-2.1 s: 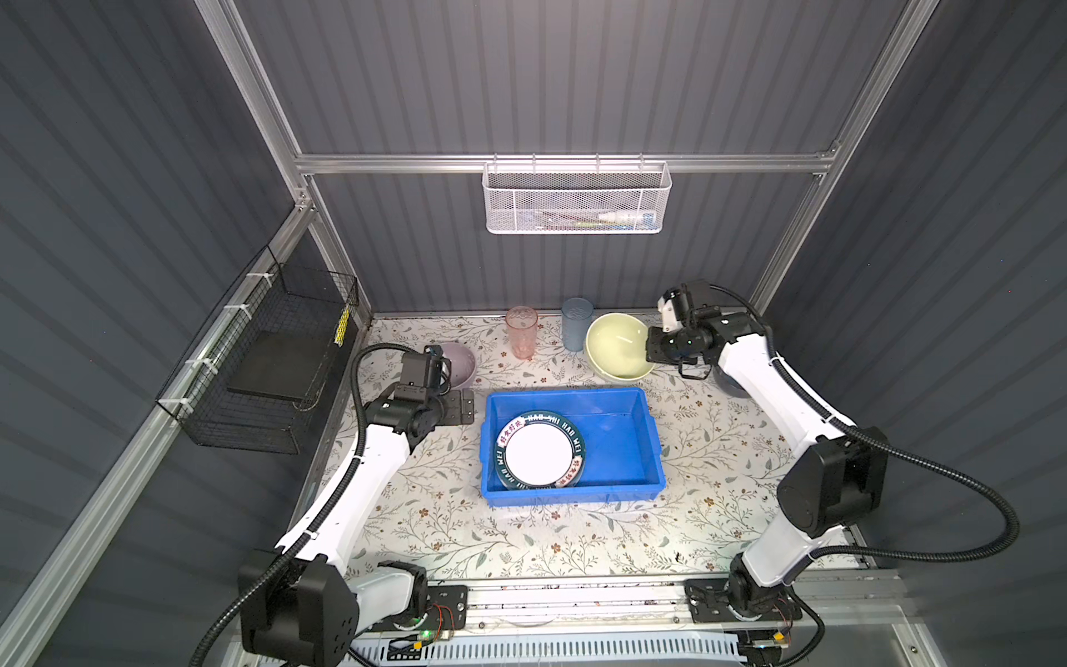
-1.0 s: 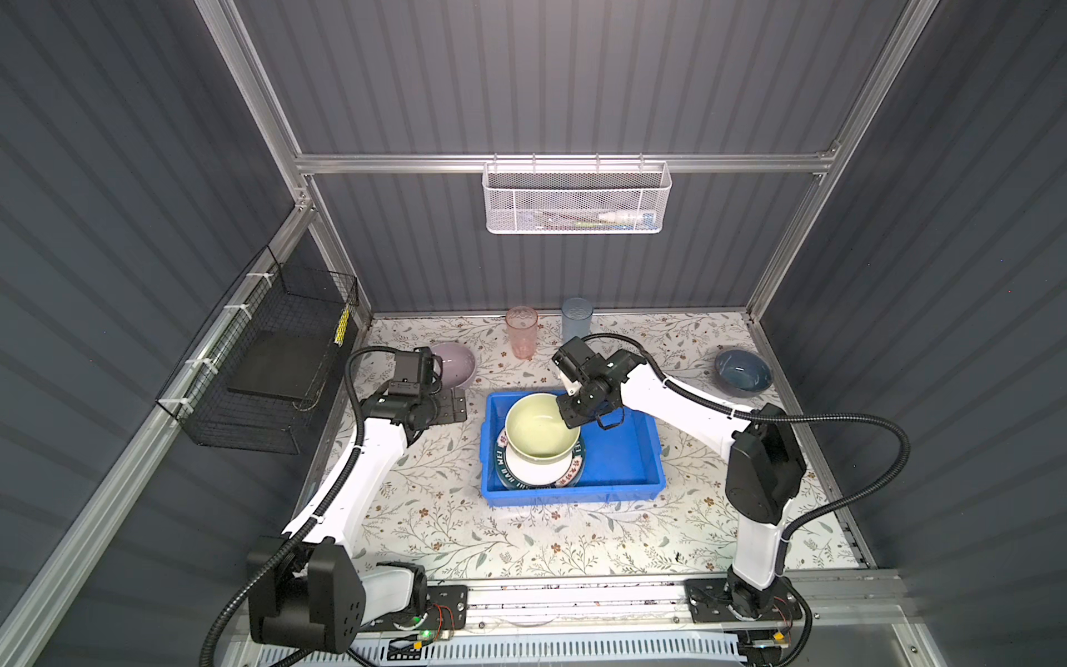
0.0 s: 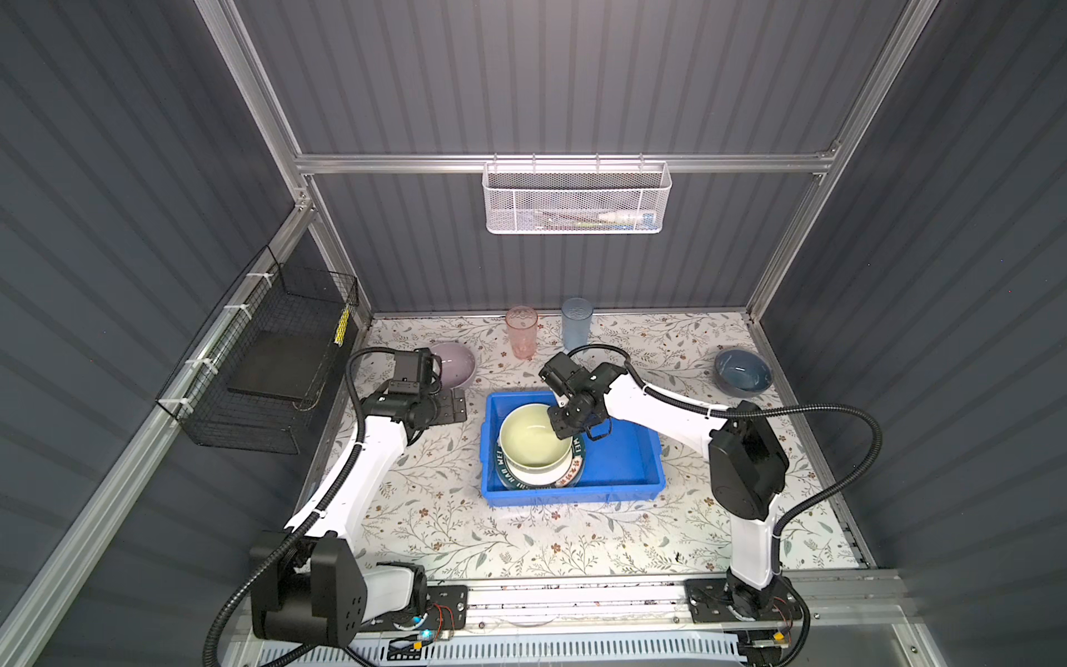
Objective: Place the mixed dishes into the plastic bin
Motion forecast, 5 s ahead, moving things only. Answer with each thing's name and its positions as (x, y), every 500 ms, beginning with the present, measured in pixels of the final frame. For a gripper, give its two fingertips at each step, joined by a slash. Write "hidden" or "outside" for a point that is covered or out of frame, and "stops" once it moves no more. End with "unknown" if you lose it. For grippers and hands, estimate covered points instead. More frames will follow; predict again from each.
pink bowl: (448, 365) (448, 365) (448, 365) (447, 368) (448, 369) (451, 369) (453, 367) (453, 371) (462, 373) (481, 378) (500, 383)
robot's left gripper: (417, 409)/(460, 404) (417, 410)/(459, 405) (417, 399)/(457, 394) (411, 370)/(443, 365) (408, 381)/(430, 376) (420, 386)/(430, 384) (425, 377)/(429, 376) (424, 380)/(427, 379) (425, 369)/(429, 368) (437, 364)/(440, 363) (472, 380)/(476, 380)
robot's right gripper: (563, 428)/(566, 427) (561, 428)/(572, 424) (567, 425)/(599, 415) (586, 439)/(619, 426) (595, 446)/(628, 434) (590, 446)/(622, 437) (586, 448)/(619, 439) (587, 448)/(620, 438) (596, 446)/(629, 436) (603, 448)/(638, 438) (610, 444)/(647, 435)

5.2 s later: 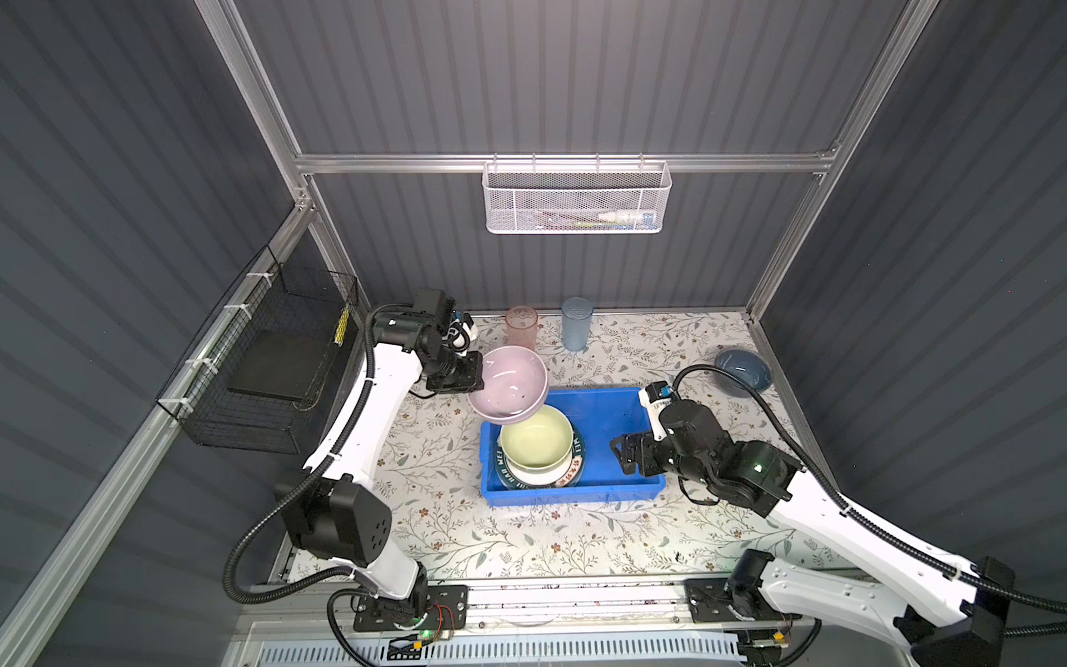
pink bowl: (507, 385) (517, 401) (529, 419) (537, 430) stops
robot's left gripper: (478, 387)/(482, 387) (502, 414)/(506, 415) (505, 422)/(509, 423) (508, 426)/(511, 427) (508, 426)/(513, 427) (506, 425)/(515, 426) (500, 426)/(512, 427) (501, 425)/(506, 425) (500, 427)/(502, 427) (500, 428)/(504, 428) (482, 414)/(511, 419)

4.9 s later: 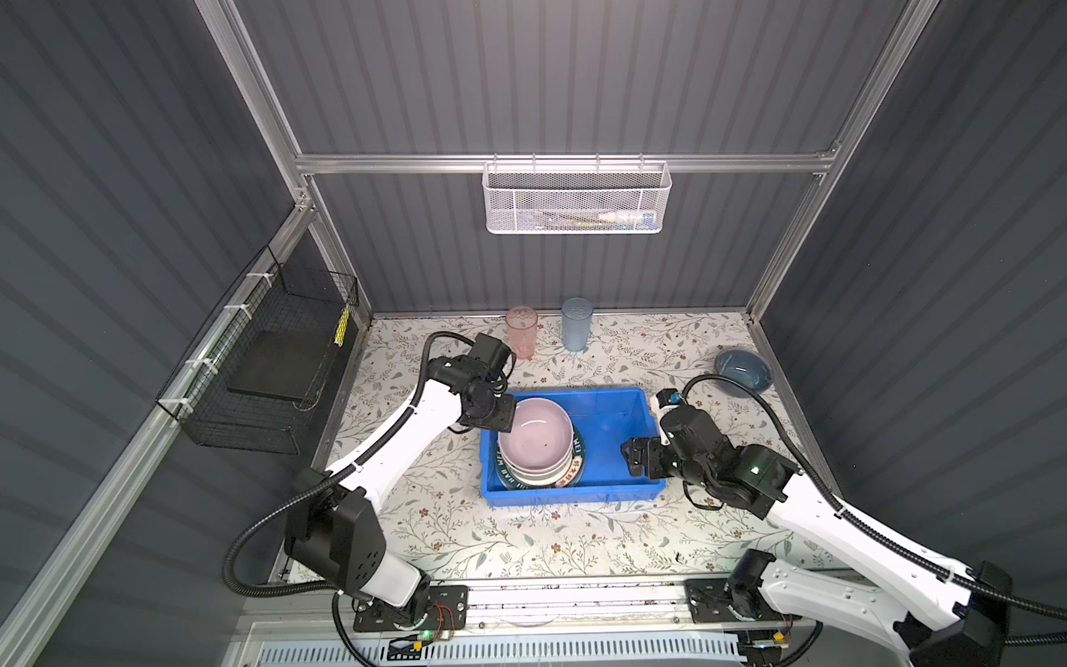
dark blue bowl: (742, 372) (742, 372) (742, 372) (742, 372) (741, 372) (735, 373) (708, 371) (661, 361) (614, 350) (565, 400) (540, 424)
robot's left gripper: (485, 419)/(511, 423) (446, 404)/(485, 405) (433, 401)/(474, 402) (427, 399)/(469, 399) (428, 401)/(469, 401) (429, 402)/(470, 402) (430, 402)/(471, 402) (428, 401)/(469, 401) stops
robot's right gripper: (622, 448)/(661, 445) (677, 419)/(714, 429) (748, 396)/(773, 416) (758, 385)/(774, 401) (752, 378)/(765, 391) (751, 391)/(755, 394) (737, 390)/(740, 392) (715, 354)/(718, 356) (636, 353)/(639, 353) (577, 396)/(580, 395) (564, 414)/(567, 412)

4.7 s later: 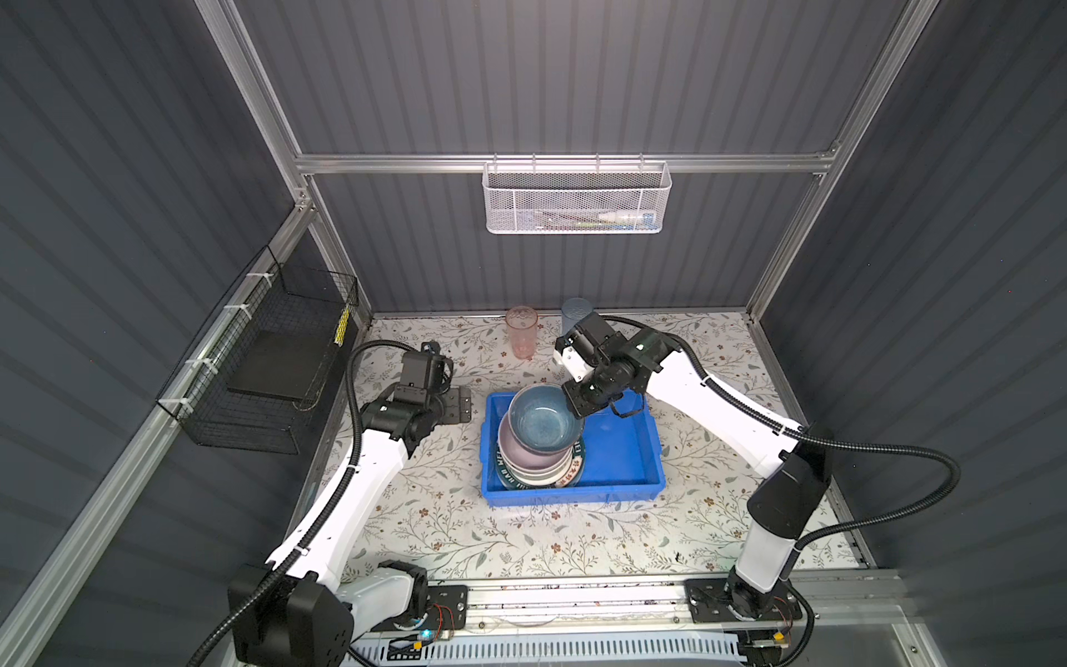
robot's left gripper: (420, 400)/(463, 399) (420, 400)/(463, 399) (421, 400)/(464, 399) (421, 400)/(464, 399) (422, 401)/(464, 399) (429, 399)/(470, 399) (458, 398)/(488, 400) (476, 405)/(499, 407) (466, 392)/(495, 393) (480, 327)/(509, 326) (497, 326)/(521, 324)
robot's right gripper: (569, 408)/(572, 407) (561, 415)/(564, 414) (557, 418)/(560, 416) (559, 422)/(562, 420) (554, 422)/(562, 418) (553, 418)/(564, 414) (558, 419)/(567, 416) (561, 420)/(569, 417) (578, 407)/(597, 404) (616, 425)/(648, 421) (630, 443)/(662, 441)

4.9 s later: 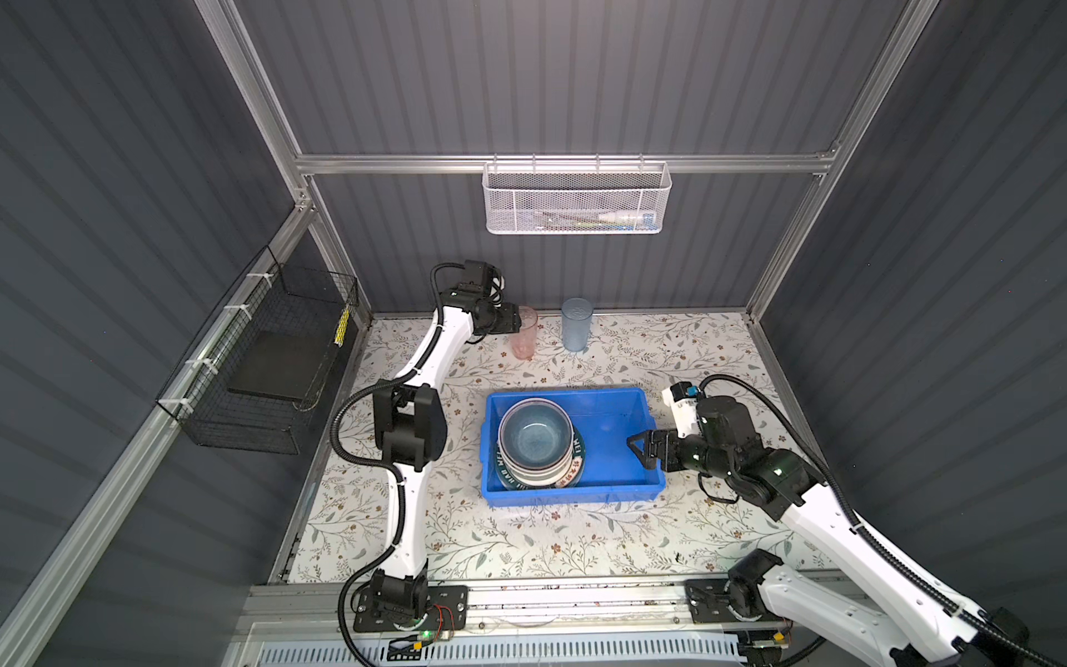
translucent pink cup: (522, 332) (522, 333) (518, 340) (517, 338) (515, 335) (554, 382) (573, 394) (586, 404) (589, 406) (595, 409) (607, 411)
robot's left gripper: (496, 324)/(520, 322) (497, 329)/(519, 327) (502, 343)/(510, 342) (502, 350)/(504, 350) (496, 339)/(499, 338) (528, 382)/(531, 382) (550, 393)/(553, 394) (563, 398)/(566, 399) (560, 401)/(564, 401) (572, 403)/(582, 405) (579, 405)/(598, 408)
robot's right gripper: (628, 441)/(660, 438) (633, 446)/(665, 444) (631, 449)/(663, 448) (627, 447)/(658, 446) (621, 430)/(648, 428) (580, 405)/(602, 399) (577, 399)/(596, 392) (581, 400)/(600, 395) (585, 398)/(595, 395) (607, 404)/(610, 403) (623, 410)/(625, 409)

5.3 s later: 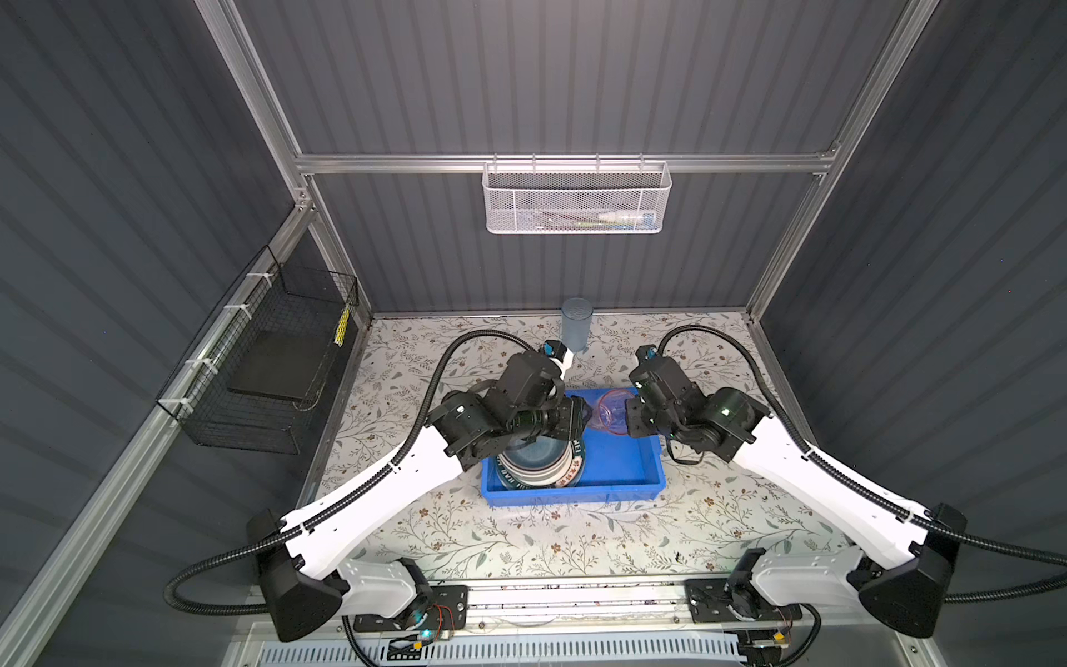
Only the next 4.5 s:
robot's left gripper: (566, 408)/(592, 413) (535, 411)/(571, 418) (535, 417)/(571, 424) (537, 424)/(572, 431) (536, 425)/(572, 431) (529, 399)/(564, 402) (538, 340)/(565, 341) (546, 327)/(571, 326) (552, 319)/(575, 316) (552, 316)/(574, 313)
robot's right gripper: (634, 407)/(636, 407) (647, 406)/(649, 405) (643, 399)/(645, 398) (642, 394)/(650, 392) (639, 388)/(652, 385) (633, 384)/(663, 381) (647, 416)/(683, 412) (651, 435)/(687, 432) (650, 442)/(685, 439) (651, 450)/(686, 449)

